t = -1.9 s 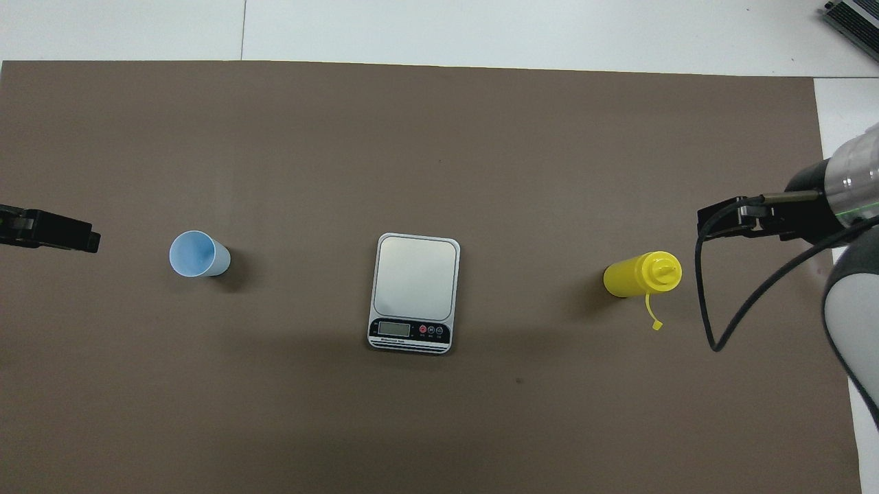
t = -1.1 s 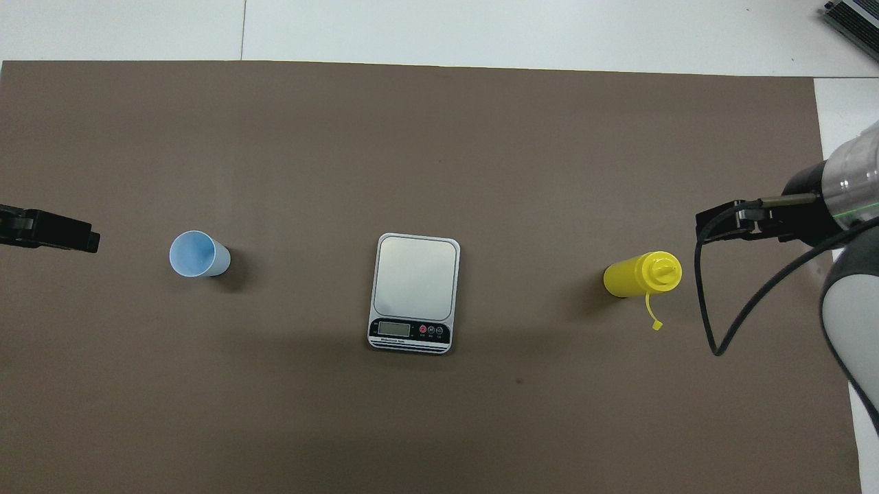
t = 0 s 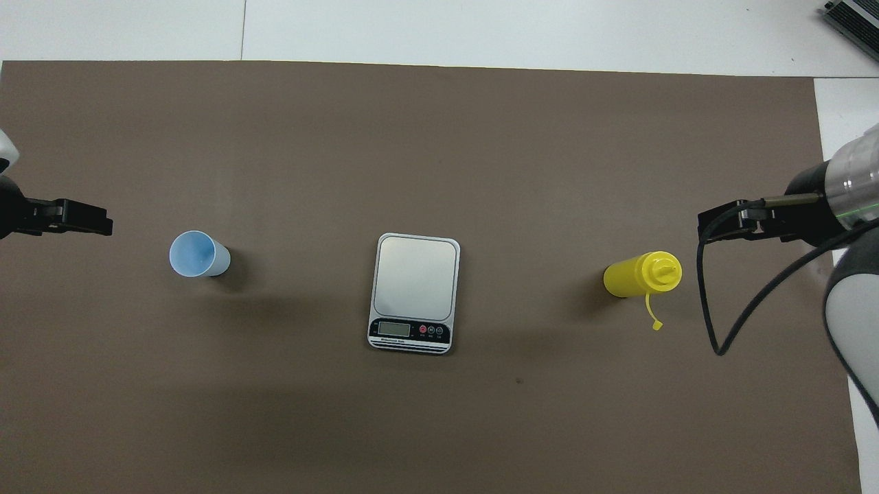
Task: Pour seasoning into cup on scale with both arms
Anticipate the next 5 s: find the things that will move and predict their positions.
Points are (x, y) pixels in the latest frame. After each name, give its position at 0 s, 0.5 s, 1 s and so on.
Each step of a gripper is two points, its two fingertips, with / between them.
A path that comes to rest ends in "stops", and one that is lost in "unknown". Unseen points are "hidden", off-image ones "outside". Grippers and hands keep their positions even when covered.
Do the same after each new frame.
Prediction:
light blue cup: (199, 255) (199, 255) (199, 255) (199, 255) (203, 251) (211, 230) (291, 232) (380, 255) (408, 262) (418, 262) (411, 255)
robot's left gripper: (100, 225)/(33, 226) (159, 228)/(104, 240) (190, 242)/(140, 256) (203, 246)/(155, 260) (197, 254)/(188, 256) (180, 235)/(178, 235) (277, 234)/(275, 234) (368, 257)/(366, 257) (397, 265)/(395, 265) (398, 262)/(396, 263) (402, 249)/(370, 254)
robot's right gripper: (781, 232)/(705, 234) (781, 232)/(705, 234) (781, 232)/(705, 234) (781, 232)/(705, 234) (781, 232)/(705, 234) (781, 232)/(705, 234) (781, 232)/(705, 234) (781, 232)/(705, 234) (785, 232)/(709, 233) (799, 230)/(736, 201) (772, 262)/(732, 210)

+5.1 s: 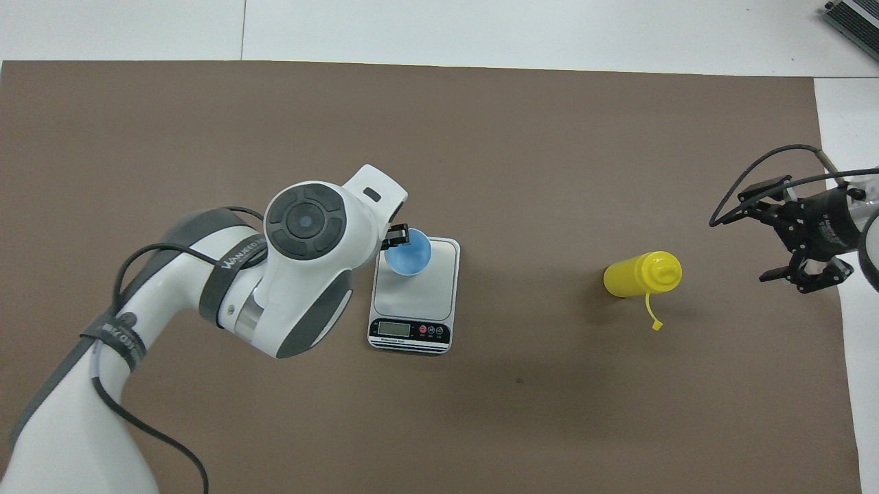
yellow squeeze bottle: (643, 274) (643, 274) (642, 276) (626, 280) (592, 275) (561, 260) (523, 226) (517, 210) (508, 207) (512, 199) (515, 190)
robot's left gripper: (387, 236)/(342, 243) (294, 224)/(234, 227) (196, 237)/(129, 227) (135, 237)/(59, 228) (111, 234)/(34, 229) (115, 239)/(38, 233) stops
robot's right gripper: (761, 274)/(726, 222) (694, 290)/(673, 242) (658, 305)/(646, 255) (632, 306)/(623, 271) (591, 290)/(587, 261) (578, 277)/(572, 248) (551, 237)/(548, 206) (530, 219)/(525, 189) (507, 220)/(498, 192) (509, 214)/(498, 186) (512, 207)/(498, 180)

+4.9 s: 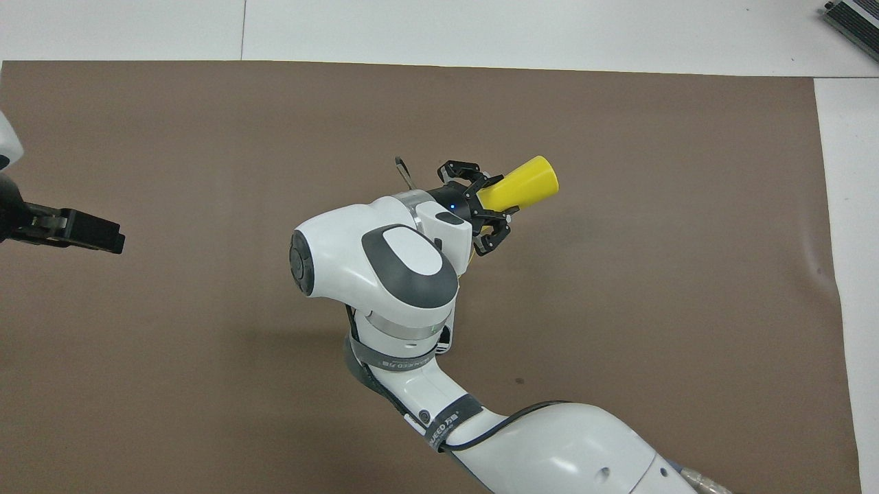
yellow squeeze bottle: (516, 189) (506, 194) (509, 193) (511, 185) (511, 184) (529, 185) (534, 215) (559, 235) (598, 252) (636, 268) (652, 277)
robot's right gripper: (514, 206)/(500, 179) (504, 211)/(488, 185) (508, 212)/(491, 186) (509, 203)/(492, 177) (509, 203)/(491, 177) (525, 203)/(511, 175) (570, 221)/(563, 190) (580, 253)/(572, 223) (608, 267)/(601, 239) (650, 284)/(643, 257) (662, 297)/(649, 247)

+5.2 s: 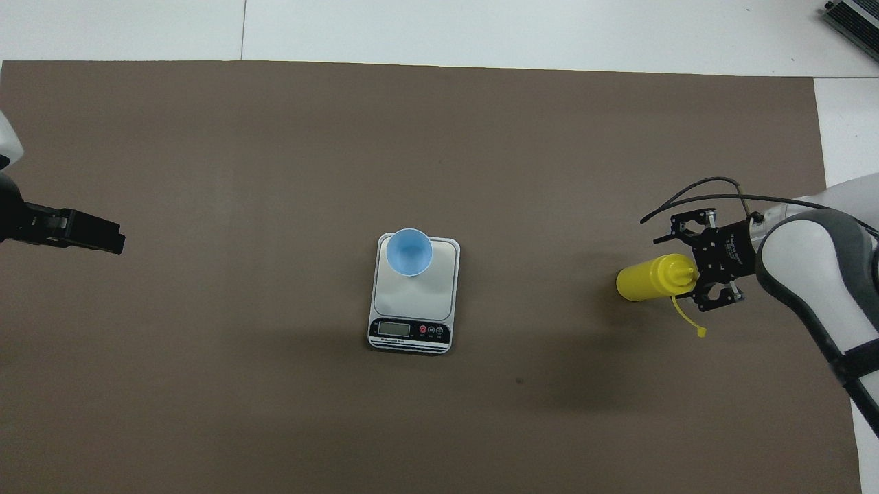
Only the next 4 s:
robot's right gripper: (673, 294)/(657, 243) (723, 282)/(692, 233) (761, 263)/(702, 245) (748, 237)/(673, 236) (760, 236)/(680, 239) (760, 238)/(681, 240) (763, 239)/(686, 238) (769, 245)/(693, 244) (774, 248)/(697, 247)

